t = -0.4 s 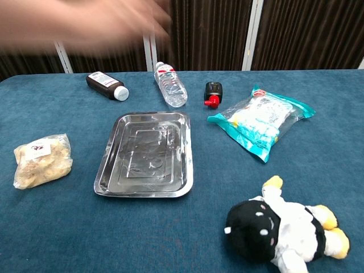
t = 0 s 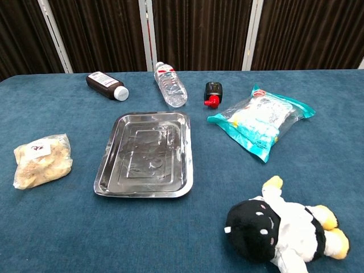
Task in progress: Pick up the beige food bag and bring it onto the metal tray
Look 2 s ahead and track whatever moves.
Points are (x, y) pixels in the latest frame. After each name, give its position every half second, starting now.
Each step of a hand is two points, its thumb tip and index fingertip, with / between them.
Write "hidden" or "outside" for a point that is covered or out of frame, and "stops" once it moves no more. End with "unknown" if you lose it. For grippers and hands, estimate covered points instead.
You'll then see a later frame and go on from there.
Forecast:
beige food bag: (43, 161) (43, 161) (42, 164) (56, 128) (122, 149)
five-fingered robot hand: outside outside (49, 173)/(50, 148) (69, 133)/(63, 107) (108, 139)/(124, 81)

